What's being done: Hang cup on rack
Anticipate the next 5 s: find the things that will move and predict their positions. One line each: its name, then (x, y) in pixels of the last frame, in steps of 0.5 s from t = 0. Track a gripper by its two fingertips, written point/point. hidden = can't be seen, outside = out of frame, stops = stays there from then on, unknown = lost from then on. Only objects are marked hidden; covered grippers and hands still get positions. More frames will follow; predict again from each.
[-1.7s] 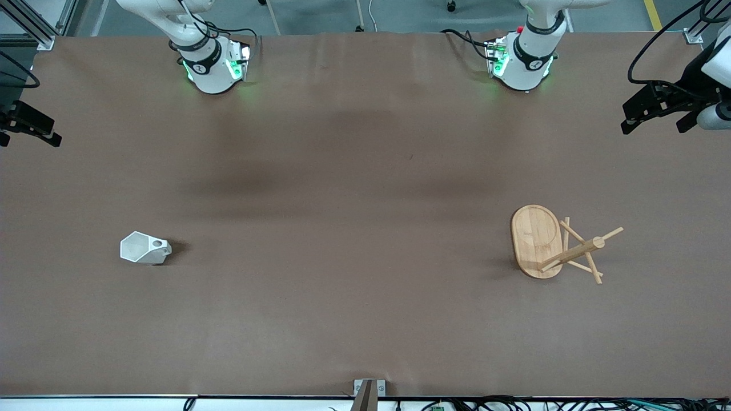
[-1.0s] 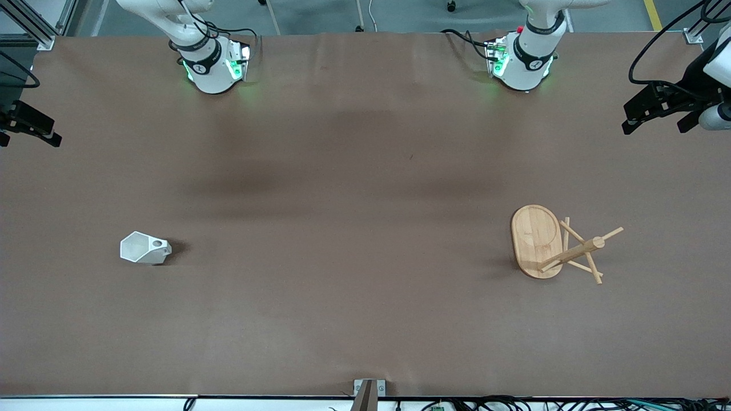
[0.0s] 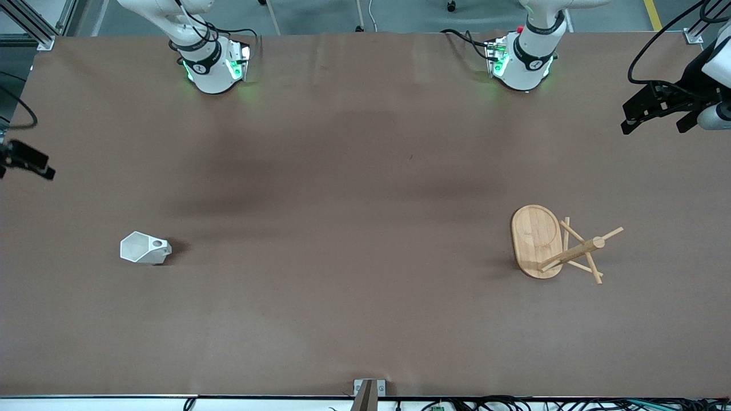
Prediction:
white faceted cup: (145, 248) (145, 248) (145, 248) (145, 248) (145, 248) (150, 243) (166, 232) (237, 216) (295, 196) (329, 164) (352, 142)
robot's left gripper: (625, 131)/(677, 129) (624, 131)/(675, 130) (622, 134)/(673, 132) (624, 135)/(675, 133) (625, 135)/(676, 132) (626, 134)/(678, 132) (614, 133)/(666, 132) (550, 124)/(598, 136) (431, 99)/(469, 125) (374, 97)/(403, 130) (358, 81)/(381, 115)
robot's right gripper: (5, 175)/(51, 177) (47, 224)/(86, 222) (80, 244)/(112, 240) (100, 250)/(130, 246) (123, 254)/(138, 252) (127, 255)/(128, 255) (150, 239)/(152, 238) (236, 225)/(236, 224) (292, 205)/(292, 205) (322, 172)/(323, 171) (351, 152)/(351, 151)

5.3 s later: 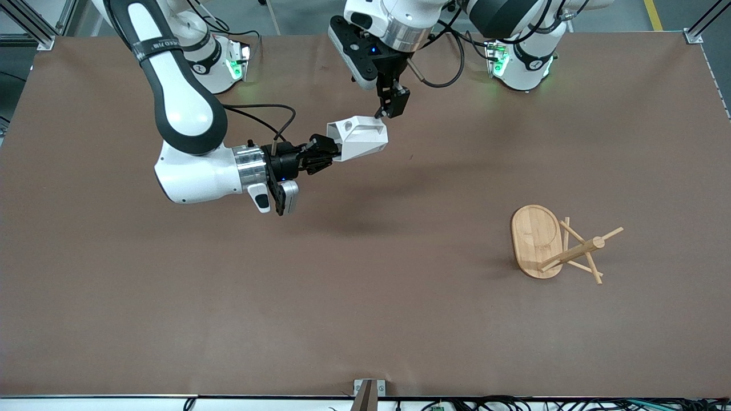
white faceted cup: (358, 137) (360, 130) (364, 126) (364, 123) (365, 123) (387, 143) (442, 175) (503, 200) (526, 209) (529, 214) (531, 222)
robot's left gripper: (356, 82)/(377, 117) (361, 96)/(378, 131) (367, 102)/(383, 136) (370, 104)/(384, 136) (372, 109)/(384, 135) (383, 122)/(400, 147) (441, 157)/(466, 179) (500, 180)/(527, 196) (518, 186)/(545, 199) (520, 194)/(544, 206) (523, 200)/(547, 213)
robot's right gripper: (353, 148)/(353, 147) (356, 140)/(357, 139) (361, 135)/(362, 134) (364, 131)/(364, 131) (365, 131)/(365, 129) (342, 152)/(347, 136) (269, 206)/(279, 191) (151, 221)/(173, 209) (67, 214)/(106, 203) (49, 195)/(94, 190) (5, 164)/(56, 163)

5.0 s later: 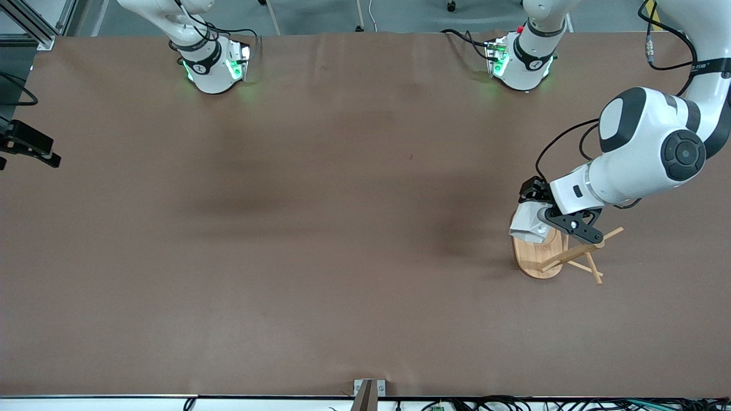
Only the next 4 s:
white faceted cup: (531, 221) (546, 224) (549, 228) (556, 238) (561, 248) stops
robot's left gripper: (523, 200)/(547, 213) (538, 203)/(562, 216) (541, 206)/(563, 219) (547, 213)/(574, 230) (574, 216)/(608, 233) (602, 198)/(644, 208) (614, 184)/(662, 192) (620, 163)/(672, 168) (622, 140)/(674, 144)
robot's right gripper: (5, 165)/(56, 163) outside/(48, 154) outside/(40, 145) outside/(47, 140) (4, 138)/(53, 141) stops

